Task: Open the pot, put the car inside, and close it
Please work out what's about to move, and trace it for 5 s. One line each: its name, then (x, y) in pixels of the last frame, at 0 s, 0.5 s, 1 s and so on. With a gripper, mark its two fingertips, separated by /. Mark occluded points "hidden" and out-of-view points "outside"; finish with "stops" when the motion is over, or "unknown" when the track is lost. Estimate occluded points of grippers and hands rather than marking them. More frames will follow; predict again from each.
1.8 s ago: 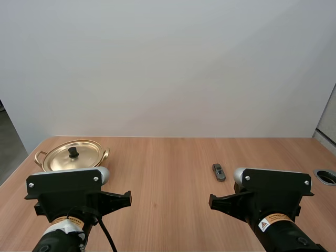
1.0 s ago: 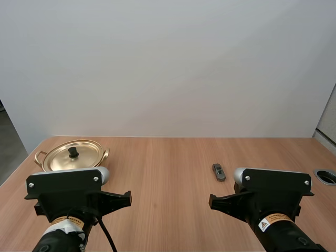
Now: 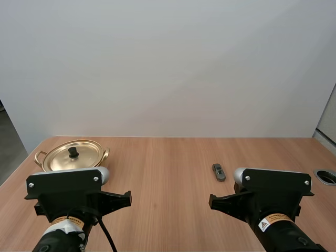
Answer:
gold pot lid with black knob: (72, 158) (72, 158) (72, 158) (72, 158) (72, 158) (72, 158) (72, 158) (72, 158) (73, 155) (77, 129) (84, 70)
robot's left gripper: (97, 179)/(97, 179) (86, 154)/(86, 154) (60, 101)/(60, 101) (47, 96)/(47, 96) (40, 82)/(43, 82) (49, 124)/(76, 129) (55, 139)/(79, 143) (58, 144)/(80, 150) (65, 151)/(78, 154) (70, 118)/(80, 119) (72, 57)/(85, 58)
robot's right gripper: (239, 184)/(239, 184) (239, 176)/(239, 176) (253, 138)/(253, 138) (273, 138)/(273, 138) (275, 143)/(275, 143) (275, 144)/(275, 144) (275, 144)/(275, 144) (276, 145)/(276, 145) (277, 146)/(277, 146) (268, 144)/(268, 144) (252, 129)/(252, 129)

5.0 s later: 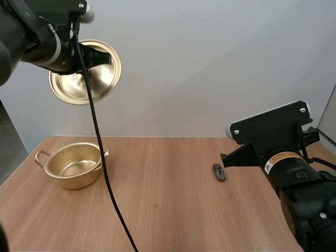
gold pot lid with black knob: (85, 72) (75, 40) (69, 20) (70, 23) (69, 24) (69, 24) (70, 27) (71, 31) (70, 13) (65, 31) (58, 65)
small dark gray toy car: (219, 172) (219, 172) (219, 172) (219, 172) (219, 172) (219, 172) (219, 172) (204, 157) (142, 129) hidden hidden
robot's left gripper: (73, 62)/(86, 62) (48, 1)/(68, 3) (48, 2)/(68, 5) (51, 9)/(71, 12) (51, 10)/(70, 13) (51, 10)/(70, 13) (51, 12)/(70, 15) (53, 17)/(72, 20) outside/(73, 0) outside outside
robot's right gripper: (253, 130)/(253, 130) (246, 124)/(246, 124) (232, 128)/(247, 124) (217, 138)/(231, 134) (211, 151)/(229, 145) (208, 166)/(225, 161) (209, 171)/(223, 166) (204, 163)/(212, 159) (136, 118)/(145, 112) (72, 151)/(80, 142) (71, 168)/(80, 157)

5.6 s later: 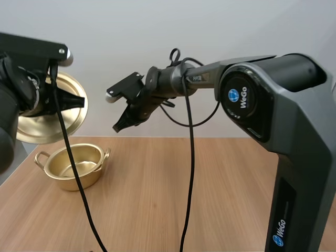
gold pot lid with black knob: (49, 108) (60, 129) (70, 150) (75, 158) (75, 158) (75, 158) (75, 158) (75, 158) (74, 158) (73, 157) (73, 153)
robot's left gripper: (33, 97)/(49, 99) (57, 141)/(68, 142) (70, 153)/(80, 153) (63, 142)/(88, 143) (53, 107)/(80, 110) (65, 134)/(88, 134) (61, 145)/(84, 144) (63, 149)/(81, 148) (65, 150)/(80, 149) (68, 150)/(78, 149) (68, 146)/(77, 145)
robot's right gripper: (128, 121)/(128, 121) (177, 79)/(177, 79) (179, 69)/(179, 69) (186, 67)/(186, 67) (191, 73)/(191, 73) (191, 74)/(191, 74) (191, 74)/(191, 74) (191, 75)/(191, 75) stops

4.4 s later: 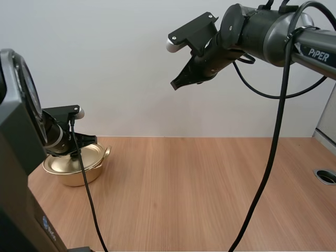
robot's left gripper: (68, 151)/(78, 150) (68, 146)/(77, 145) (71, 142)/(80, 141) (71, 147)/(80, 146) (65, 148)/(88, 146) (55, 126)/(81, 124) (110, 65)/(144, 65) (120, 73)/(167, 80) (97, 113)/(135, 111) (87, 164)/(119, 158) (69, 181)/(102, 173)
robot's right gripper: (190, 77)/(190, 77) (190, 77)/(190, 77) (190, 77)/(190, 77) (191, 77)/(191, 77) (191, 77)/(191, 77) (199, 75)/(199, 75) (228, 101)/(228, 101) (246, 60)/(246, 60) (255, 51)/(255, 51) (226, 120)/(226, 120) (237, 127)/(237, 127)

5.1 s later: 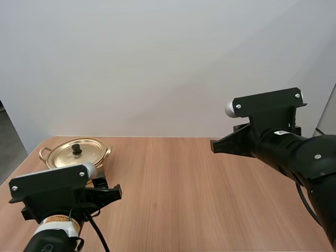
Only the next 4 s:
robot's left gripper: (69, 182)/(102, 174) (77, 179)/(111, 178) (76, 178)/(109, 178) (93, 174)/(93, 174) stops
robot's right gripper: (237, 130)/(237, 130) (240, 143)/(240, 143) (242, 141)/(242, 141) (241, 140)/(241, 140) (234, 171)/(234, 171) (232, 169)/(232, 169) (232, 182)/(232, 182) (243, 183)/(243, 183) unknown

